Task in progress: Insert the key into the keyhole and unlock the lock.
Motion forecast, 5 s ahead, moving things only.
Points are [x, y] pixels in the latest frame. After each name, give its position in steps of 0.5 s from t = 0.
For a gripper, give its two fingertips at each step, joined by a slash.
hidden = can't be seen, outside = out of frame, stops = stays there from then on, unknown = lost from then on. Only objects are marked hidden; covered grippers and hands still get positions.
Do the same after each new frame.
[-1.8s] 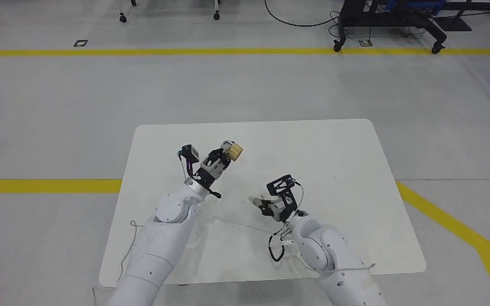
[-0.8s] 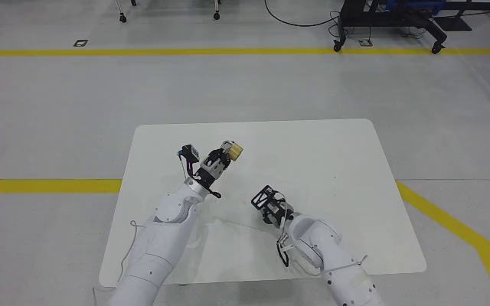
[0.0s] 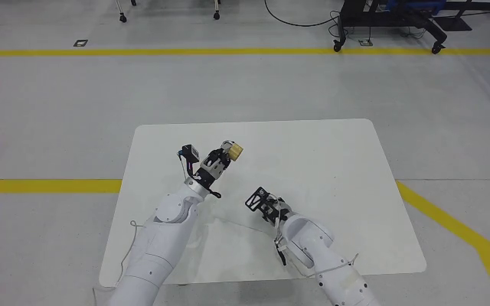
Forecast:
brass padlock: [233, 150] [233, 150] [239, 157] [246, 165] [251, 171] [251, 171] [253, 173] stops
robot's left gripper: [234, 141]/[234, 141] [234, 141]/[234, 141] [234, 141]/[234, 141] [251, 158]/[251, 157] [255, 162]/[255, 162] [254, 162]/[254, 162] [256, 165]/[256, 165] stops
robot's right gripper: [263, 201]/[263, 201] [262, 199]/[263, 198] [260, 201]/[261, 201] [252, 204]/[252, 204] [258, 195]/[257, 195] [260, 190]/[260, 190] [261, 188]/[261, 188] [259, 189]/[259, 189] [258, 189]/[258, 189] [258, 191]/[258, 191] [255, 191]/[255, 191]

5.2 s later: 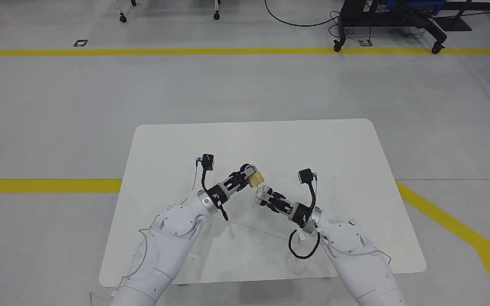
brass padlock: [253, 176] [254, 177] [254, 179] [255, 177] [254, 177] [252, 174] [244, 167] [243, 168] [245, 171] stops
small silver key: [259, 191] [259, 191] [260, 191] [261, 189] [261, 189] [258, 187] [253, 180] [251, 178] [252, 178] stops
robot's left gripper: [256, 167]/[256, 167] [256, 168]/[256, 168] [257, 171]/[257, 171] [256, 168]/[256, 168] [253, 166]/[254, 165] [255, 167]/[255, 167] [249, 160]/[249, 160] [243, 161]/[243, 160] [250, 165]/[250, 165] stops
robot's right gripper: [256, 191]/[256, 191] [256, 191]/[256, 191] [256, 192]/[256, 192] [258, 189]/[259, 189] [258, 191]/[258, 191] [258, 189]/[258, 189] [259, 192]/[262, 191] [272, 194]/[263, 187] [257, 187]/[257, 187] [251, 183]/[251, 183] [251, 179]/[251, 179]

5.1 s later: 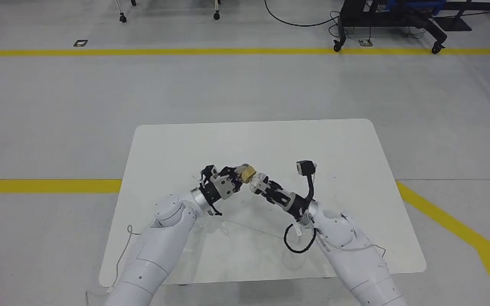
robot's left gripper: [250, 166]/[250, 166] [244, 157]/[244, 157] [246, 164]/[246, 164] [247, 169]/[247, 169] [248, 171]/[248, 170] [249, 172]/[249, 171] [250, 173]/[250, 173] [252, 170]/[252, 170] [251, 170]/[251, 170] stops
robot's right gripper: [251, 179]/[251, 179] [258, 187]/[256, 180] [248, 193]/[276, 167] [247, 197]/[263, 173] [247, 195]/[254, 182] [248, 193]/[253, 184] [251, 190]/[252, 189] [254, 185]/[254, 184] [257, 184]/[258, 184] [261, 185]/[261, 185] [258, 193]/[283, 171]

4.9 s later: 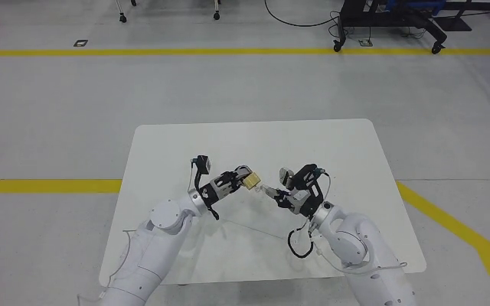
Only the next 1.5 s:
brass padlock: [249, 178] [246, 180] [242, 197] [244, 197]
small silver key: [257, 190] [253, 191] [247, 207] [247, 208]
robot's left gripper: [249, 169]/[249, 169] [247, 167]/[247, 167] [242, 188]/[243, 188] [221, 184]/[248, 183]
robot's right gripper: [259, 190]/[280, 172] [257, 197]/[286, 171] [302, 176]/[330, 158] [302, 176]/[331, 159]

